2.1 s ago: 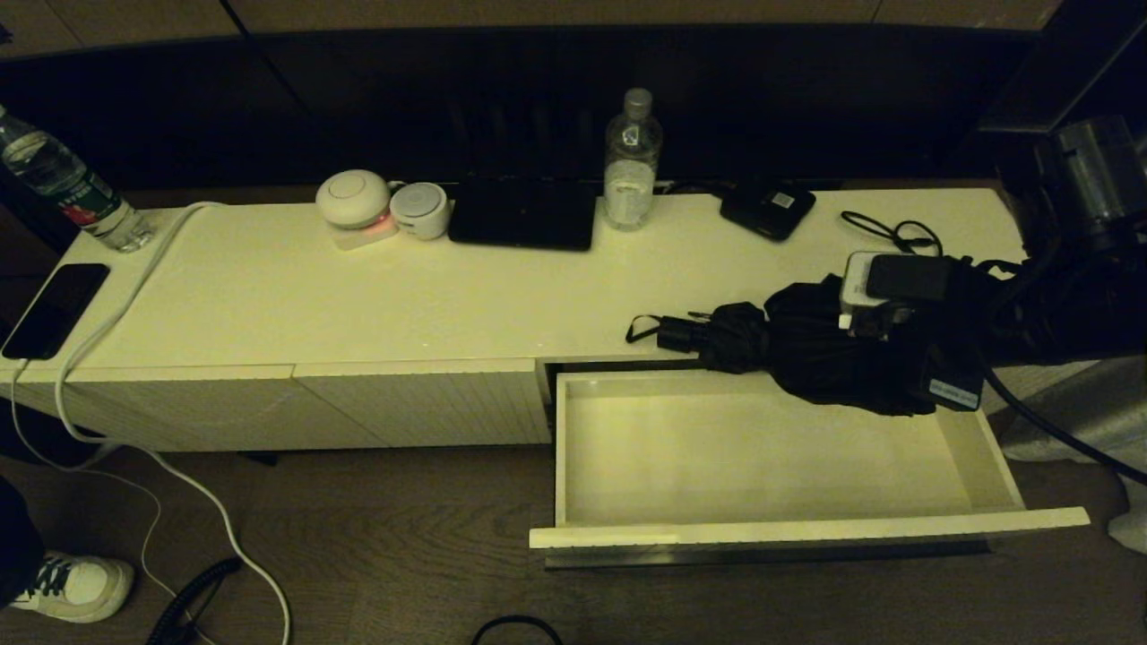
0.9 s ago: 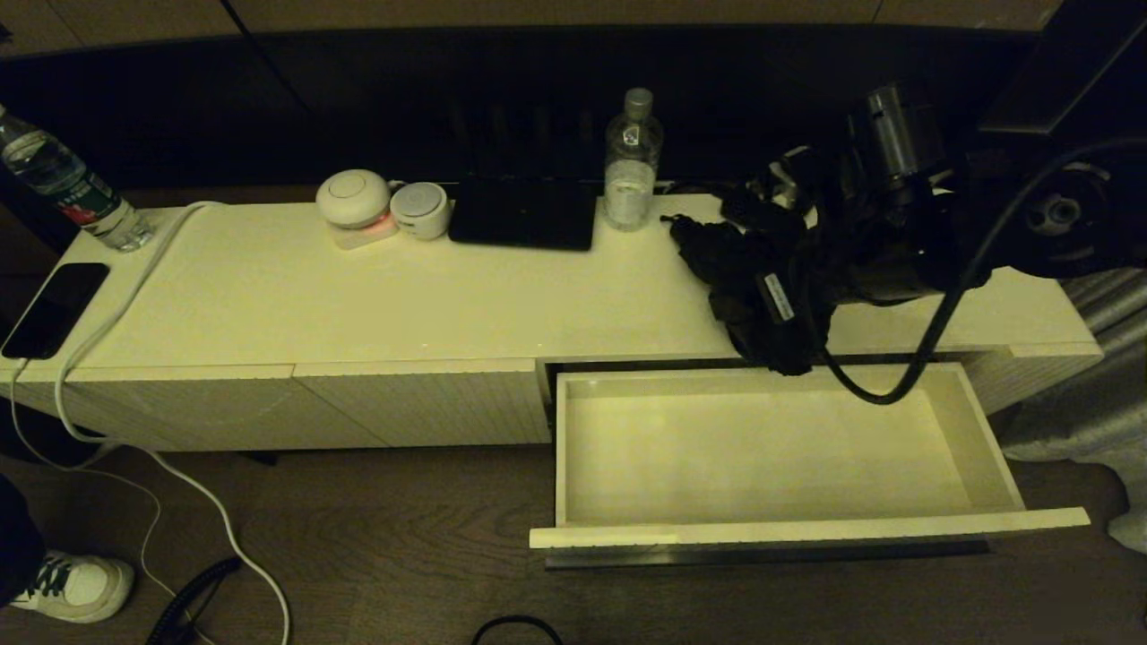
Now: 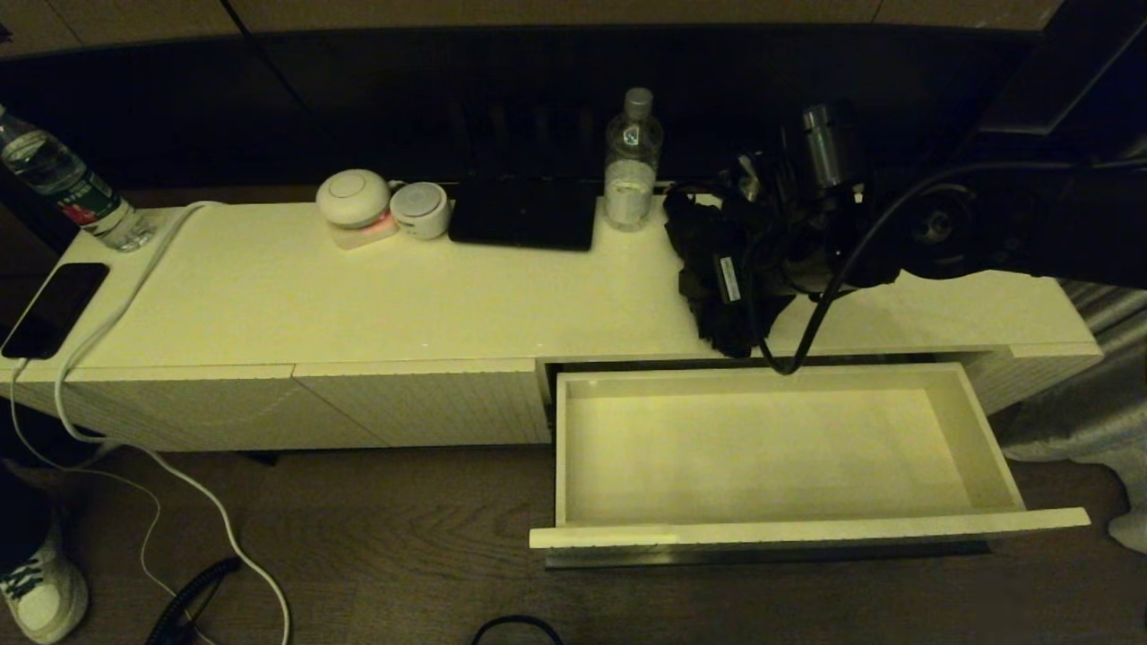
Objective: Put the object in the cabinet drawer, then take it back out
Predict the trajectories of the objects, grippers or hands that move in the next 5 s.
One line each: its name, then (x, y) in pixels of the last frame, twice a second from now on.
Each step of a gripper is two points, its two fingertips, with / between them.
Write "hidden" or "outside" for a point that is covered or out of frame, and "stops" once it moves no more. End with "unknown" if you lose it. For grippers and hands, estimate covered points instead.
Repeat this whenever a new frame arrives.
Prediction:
white cabinet drawer: (787, 462) (787, 462) (787, 462) (787, 462) (787, 462) (787, 462) (786, 461) (783, 449) (780, 438) (777, 425) (772, 407)
robot's right gripper: (736, 273)/(740, 272) (720, 274)/(766, 264) (751, 317)/(825, 281) (869, 491)/(897, 438) (889, 561)/(889, 559) (840, 548)/(842, 547) (828, 559)/(830, 558) (801, 524)/(802, 523) (794, 512)/(796, 512) (781, 499)/(783, 498) (759, 468)/(761, 468)

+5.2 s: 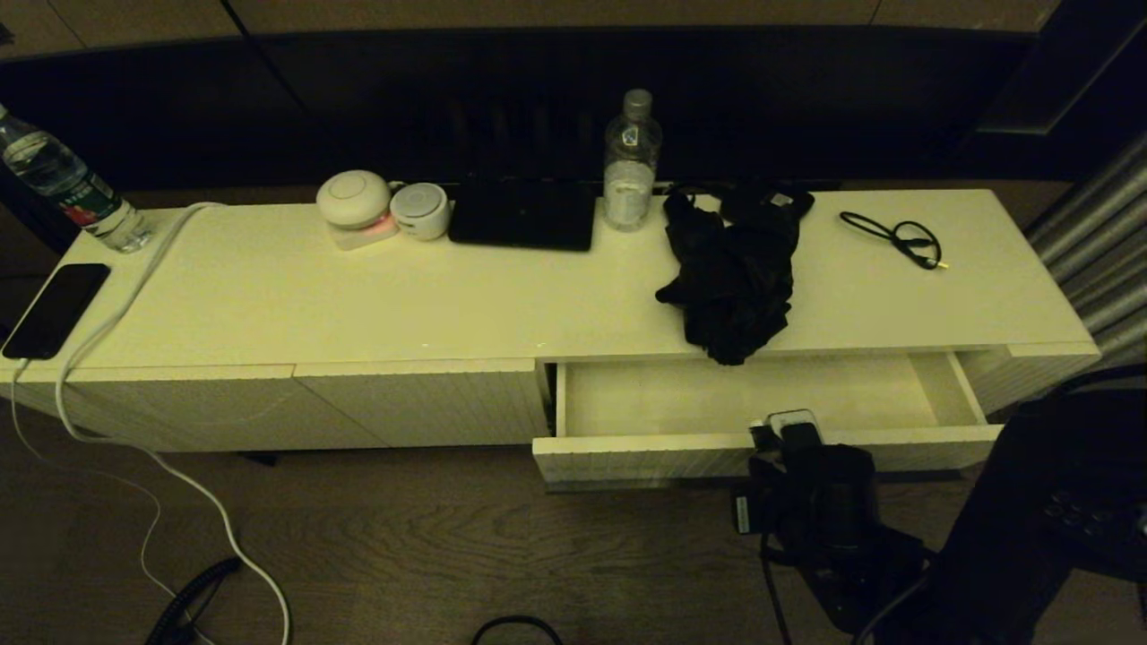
white cabinet drawer: (771, 400) (766, 387) (761, 371) (758, 360) (755, 351) stops
robot's right gripper: (753, 466)/(755, 466) (745, 445)/(747, 445) (737, 424)/(739, 423) (729, 411)/(730, 411) (721, 398)/(722, 398) (719, 389)/(721, 389) (745, 392)/(747, 391) (850, 387)/(852, 387) (1145, 449)/outside outside outside

